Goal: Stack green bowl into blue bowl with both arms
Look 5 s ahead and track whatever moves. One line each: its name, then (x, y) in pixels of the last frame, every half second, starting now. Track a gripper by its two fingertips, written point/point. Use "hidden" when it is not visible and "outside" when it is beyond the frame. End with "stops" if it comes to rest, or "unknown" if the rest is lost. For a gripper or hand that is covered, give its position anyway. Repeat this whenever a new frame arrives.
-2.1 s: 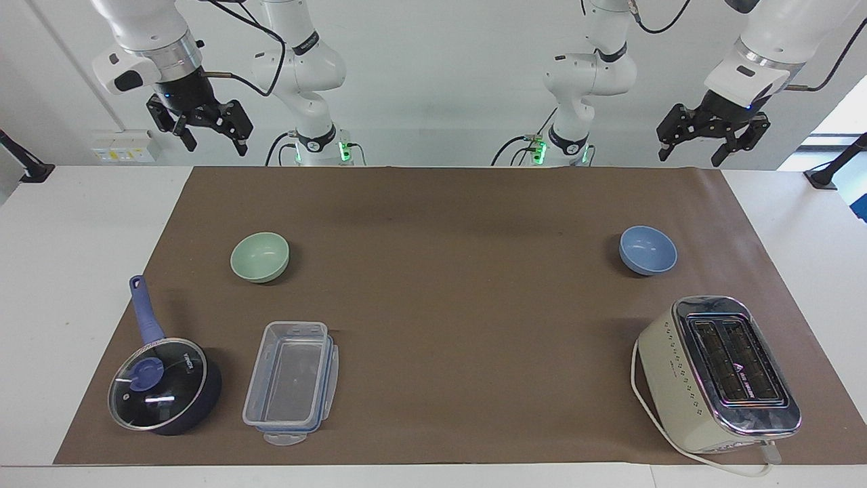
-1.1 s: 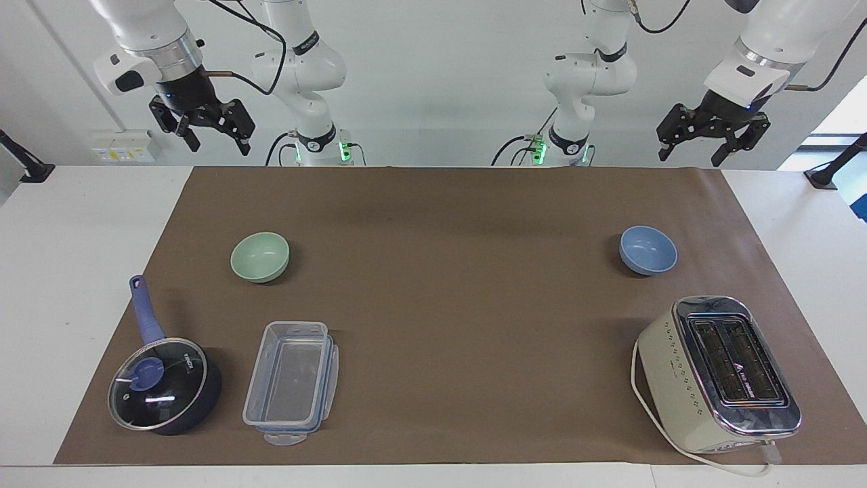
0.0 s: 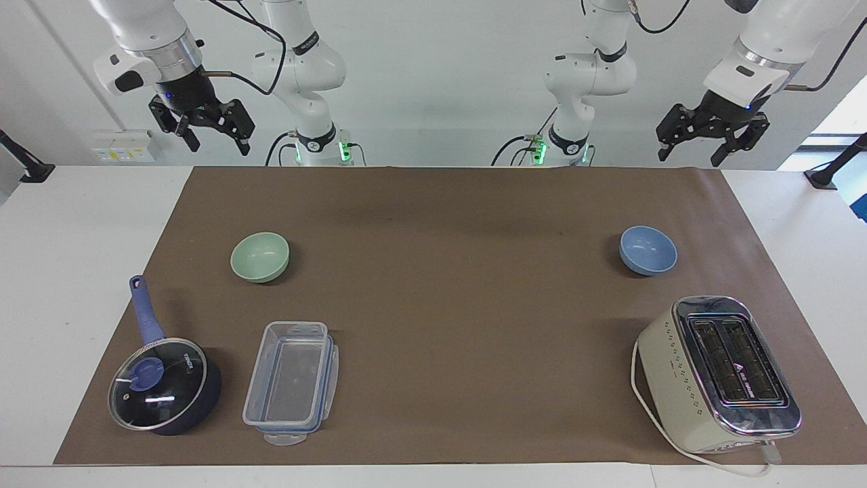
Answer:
robot's left gripper: (665, 158)/(714, 162) (665, 158)/(714, 162) (665, 158)/(714, 162) (665, 158)/(714, 162) (665, 158)/(714, 162) (667, 163)/(713, 166) (673, 196)/(715, 198) (676, 216)/(715, 219) (672, 228)/(705, 233) (667, 244)/(696, 249) (662, 250)/(689, 254)

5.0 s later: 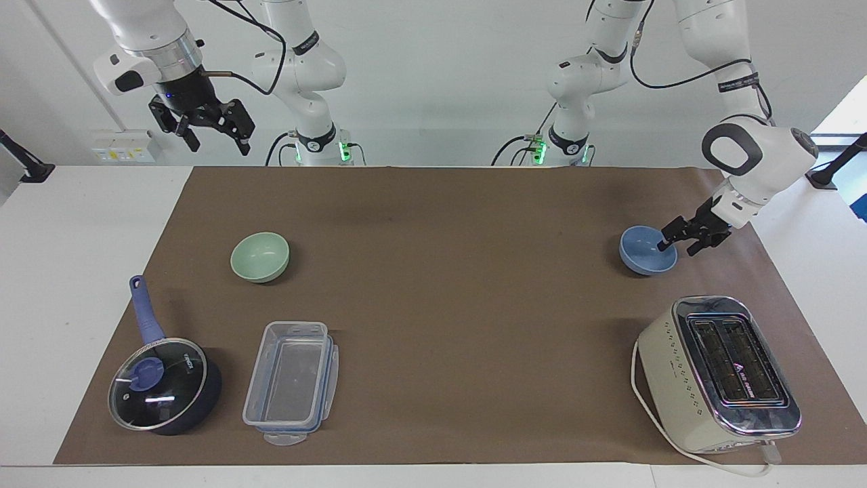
blue bowl: (648, 251) (648, 250) (644, 248) (632, 245) (591, 245) (529, 243) (475, 244) (470, 251) stops
robot's left gripper: (662, 250)/(690, 254) (665, 254)/(673, 255) (669, 254)/(670, 254) (666, 252)/(667, 252) (616, 253)/(617, 253) (551, 247)/(553, 247) (492, 247)/(493, 247) (487, 251)/(502, 251) (505, 237)/(541, 240) (577, 198)/(619, 204) (637, 182)/(685, 187)

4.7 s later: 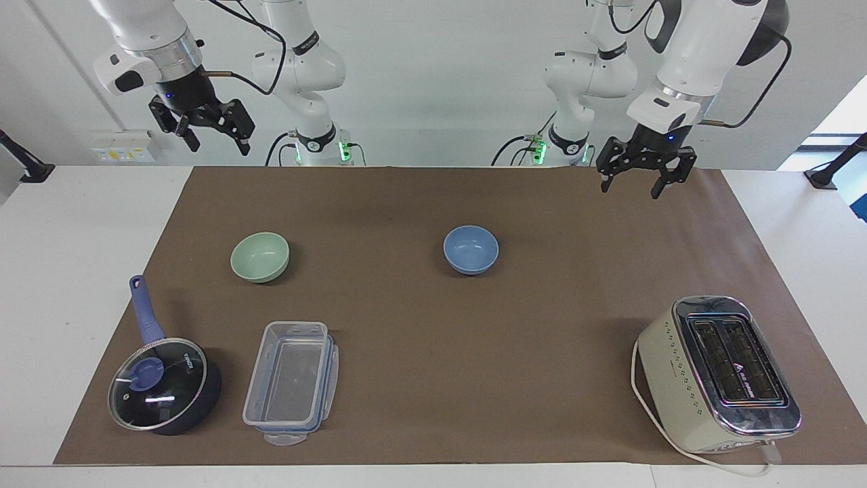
robot's left gripper: (606, 190)/(652, 196) (657, 184)/(707, 188) (661, 188)/(712, 194) (653, 170)/(702, 178) stops
robot's right gripper: (198, 148)/(245, 152) (198, 148)/(245, 152) (198, 148)/(245, 152) (198, 148)/(245, 152) (202, 173)/(250, 172) (197, 239)/(240, 232) (208, 267)/(246, 259) (214, 270)/(250, 263) (214, 270)/(247, 264) (229, 270)/(232, 270) (226, 268)/(228, 268)

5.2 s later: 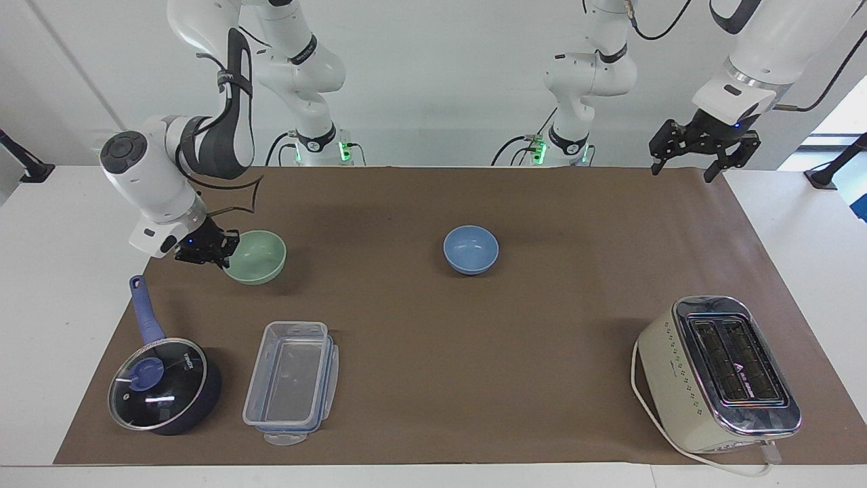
green bowl: (253, 258) (308, 249) (374, 237) (438, 229) (473, 235) (478, 244) stops
robot's right gripper: (224, 266)/(226, 265) (270, 260)/(272, 259) (347, 247)/(349, 247) (411, 232)/(413, 231) (443, 238)/(445, 238) (449, 248)/(451, 247) (447, 253)/(449, 253) (447, 253)/(449, 252) (444, 248)/(446, 247) (444, 248)/(449, 247) (428, 246)/(460, 241)

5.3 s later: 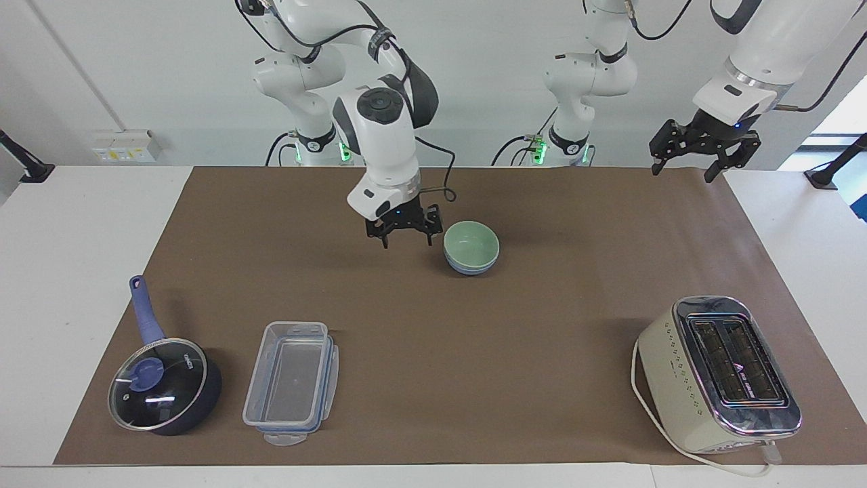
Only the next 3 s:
robot's right gripper: (389, 245)/(429, 243) (317, 228)/(360, 233) (281, 188)/(327, 195) (206, 159)/(253, 164) (186, 157)/(233, 162) stops

